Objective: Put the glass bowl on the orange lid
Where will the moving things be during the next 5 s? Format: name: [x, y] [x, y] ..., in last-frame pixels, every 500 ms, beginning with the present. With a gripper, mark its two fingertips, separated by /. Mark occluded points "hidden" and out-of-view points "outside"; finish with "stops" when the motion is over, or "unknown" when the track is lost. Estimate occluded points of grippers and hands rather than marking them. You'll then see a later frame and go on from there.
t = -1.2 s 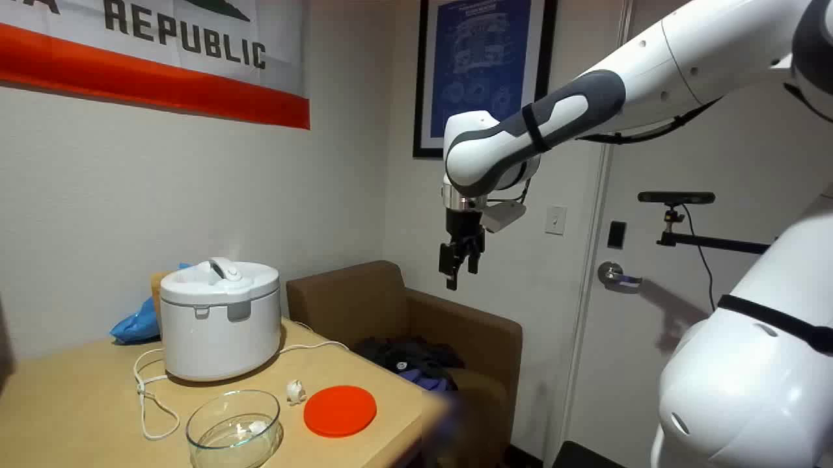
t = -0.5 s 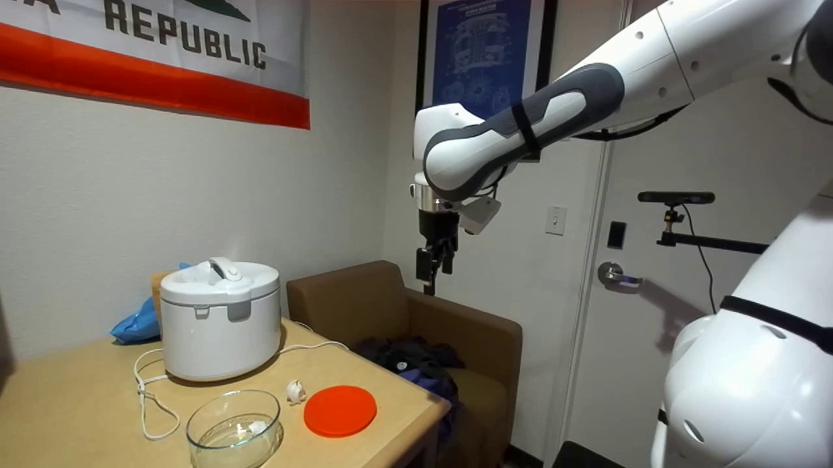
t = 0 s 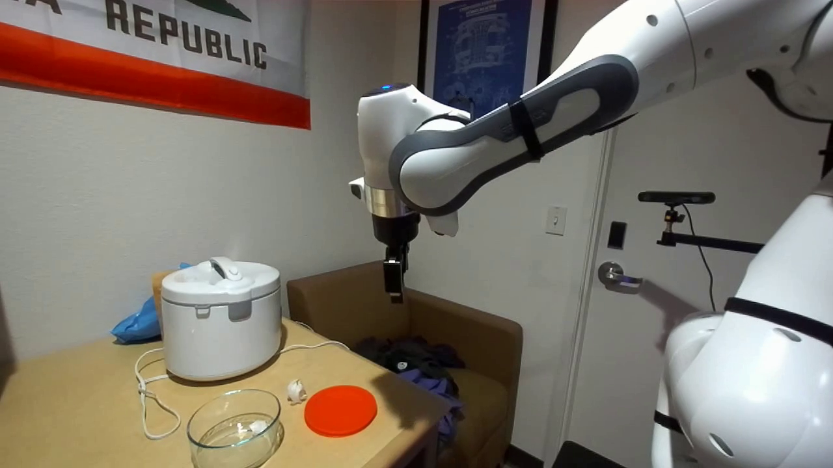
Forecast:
gripper: [401, 270]/[396, 300] [396, 271]/[393, 302] [361, 313]/[346, 340] [330, 325]/[310, 353] [322, 337]/[291, 359] [285, 358]/[232, 368] [279, 358]/[225, 366] [280, 377]/[224, 377] [303, 399]/[255, 397] [297, 420]/[249, 418] [285, 431]/[255, 430]

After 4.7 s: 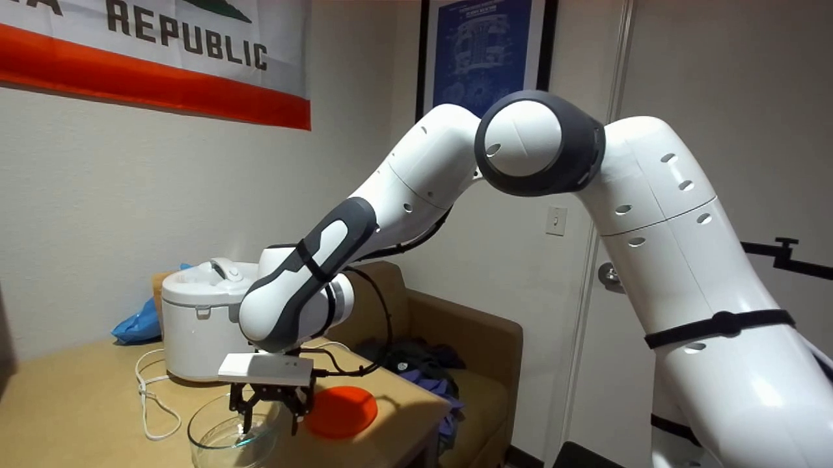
clear glass bowl: [234, 430] [225, 430] [216, 428] [218, 419] [220, 411] [246, 407] [275, 403] [302, 401] [317, 397] [327, 394] [340, 398]
gripper: [293, 429]/[249, 428] [273, 425]/[256, 424] [261, 420]/[258, 419] [259, 417]/[255, 416] [260, 397]/[257, 396] [288, 395]/[285, 395] [315, 390]/[312, 390] [342, 391]/[339, 391] [356, 391]/[353, 390] [360, 391]/[358, 390] [374, 398]/[371, 397]

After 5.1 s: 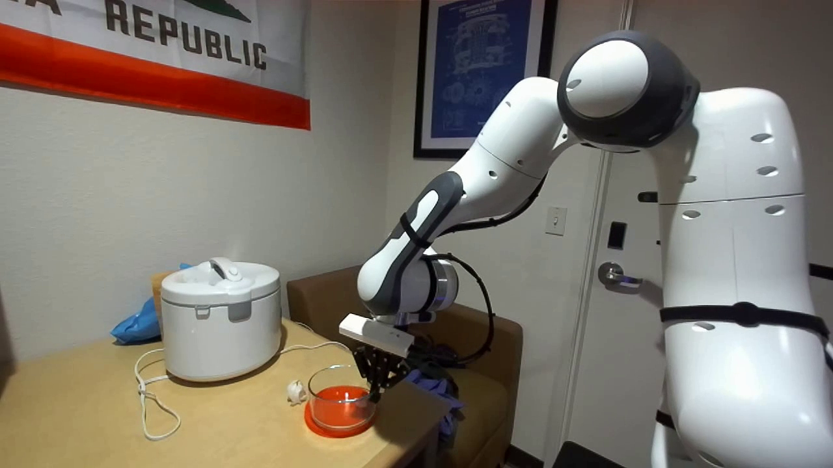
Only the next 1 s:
gripper: [376, 399]/[373, 397] [377, 399]/[374, 397] [382, 394]/[360, 384]

